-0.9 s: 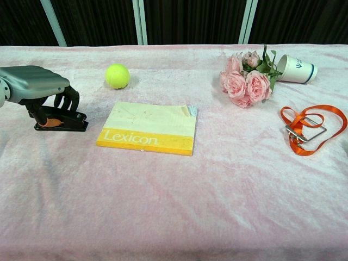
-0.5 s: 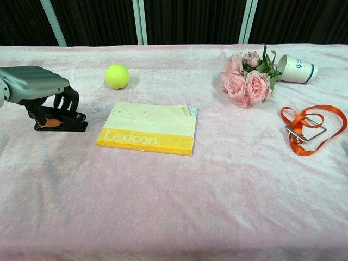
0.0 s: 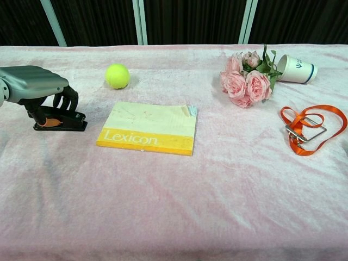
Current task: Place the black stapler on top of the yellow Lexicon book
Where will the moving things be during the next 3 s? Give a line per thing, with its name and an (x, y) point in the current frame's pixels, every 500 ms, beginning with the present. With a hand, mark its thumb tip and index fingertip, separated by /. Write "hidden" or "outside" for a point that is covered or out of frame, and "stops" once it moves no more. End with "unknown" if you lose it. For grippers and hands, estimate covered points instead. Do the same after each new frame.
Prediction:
black stapler: (58, 119) (57, 118) (87, 100) (123, 99) (144, 114) (149, 119) (149, 119)
five-fingered robot hand: (60, 122)/(72, 111) (60, 122)/(71, 111) (89, 104)/(100, 92) (126, 102)/(136, 90) (146, 119)/(155, 105) (139, 118)/(156, 92) (30, 94)/(31, 65)

